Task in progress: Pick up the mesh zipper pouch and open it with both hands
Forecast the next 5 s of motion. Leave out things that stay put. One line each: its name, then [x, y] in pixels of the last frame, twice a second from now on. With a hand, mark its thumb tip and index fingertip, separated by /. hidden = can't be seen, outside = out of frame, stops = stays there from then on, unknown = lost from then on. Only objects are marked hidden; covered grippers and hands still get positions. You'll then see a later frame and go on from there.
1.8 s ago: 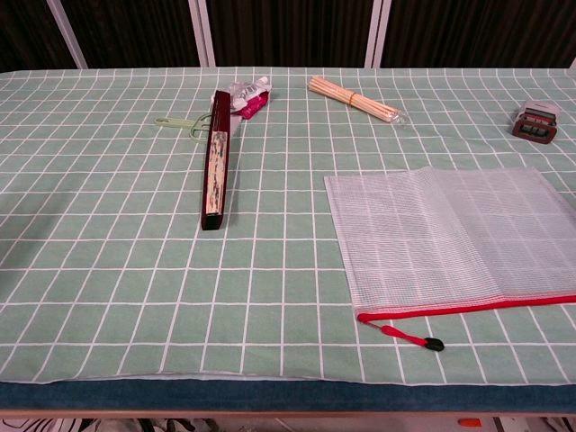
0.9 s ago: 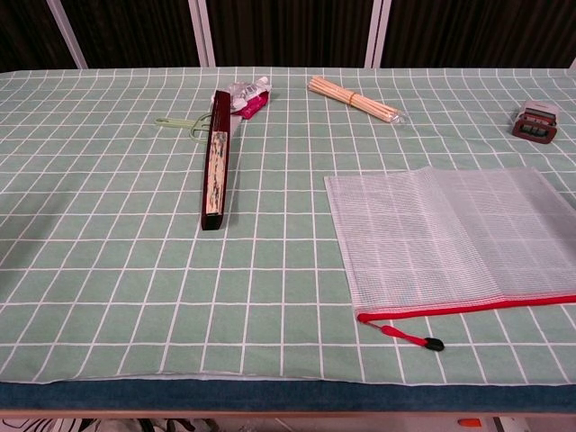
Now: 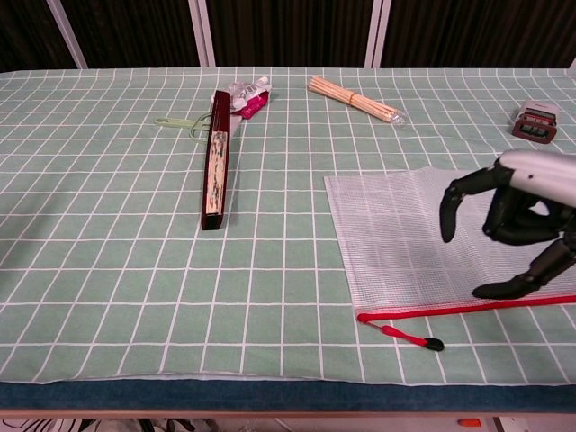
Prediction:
white mesh pouch with red zipper: [459, 238] [459, 238] [459, 238] [459, 238] [459, 238] [459, 238] [460, 237] [466, 230] [469, 216] [454, 200] [436, 199]
right robot hand: [474, 293]/[447, 239] [417, 329]/[407, 293] [400, 343]/[393, 313] [400, 340]/[395, 320] [407, 342]/[405, 327] [410, 337]/[408, 326] [413, 330]/[410, 322] [406, 257]/[403, 250] [384, 168]/[379, 161] [340, 82]/[336, 75] [318, 57]/[315, 49]

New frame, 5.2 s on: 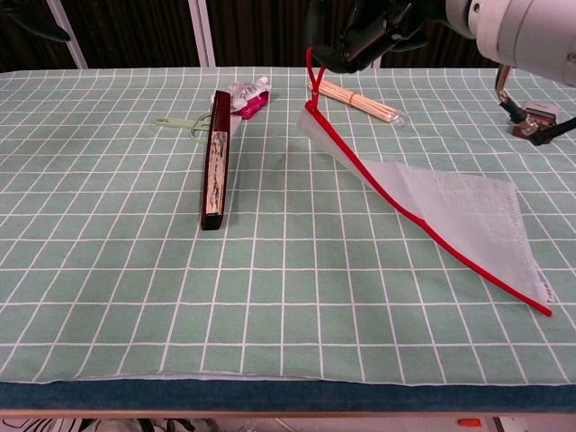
white mesh pouch with red zipper: [435, 199] [428, 201] [426, 199] [426, 198] [426, 198] [426, 199] [427, 197] [417, 175] [385, 131] [364, 103] [354, 81]
left robot hand: [68, 38]/[112, 0] [170, 81]/[221, 27] [238, 100]/[277, 60] [285, 109]/[309, 83] [304, 102]/[316, 87] [311, 106]/[320, 92] [314, 100]/[318, 88] [321, 69]/[328, 52] [330, 14]/[336, 0] outside outside
right robot hand: [313, 51]/[311, 44] [300, 50]/[298, 41] [307, 41]/[305, 32] [317, 33]/[315, 25] [325, 32]/[323, 24] [327, 32]/[325, 24] [332, 30]/[329, 22] [369, 19]/[373, 13] [392, 43]/[389, 36] [407, 52]/[405, 43] [444, 56]/[442, 47]

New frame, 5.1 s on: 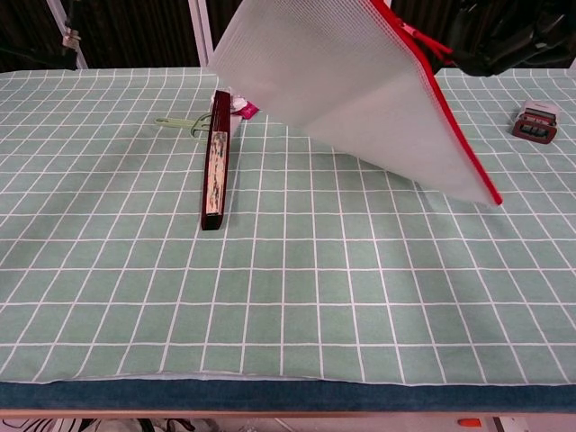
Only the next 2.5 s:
white mesh pouch with red zipper: [352, 77] [335, 52] [324, 56] [329, 107] [355, 239] [351, 294]
right robot hand: [452, 57]/[451, 48] [521, 43]/[522, 33] [552, 32]/[555, 23] [551, 46]/[555, 36] outside outside

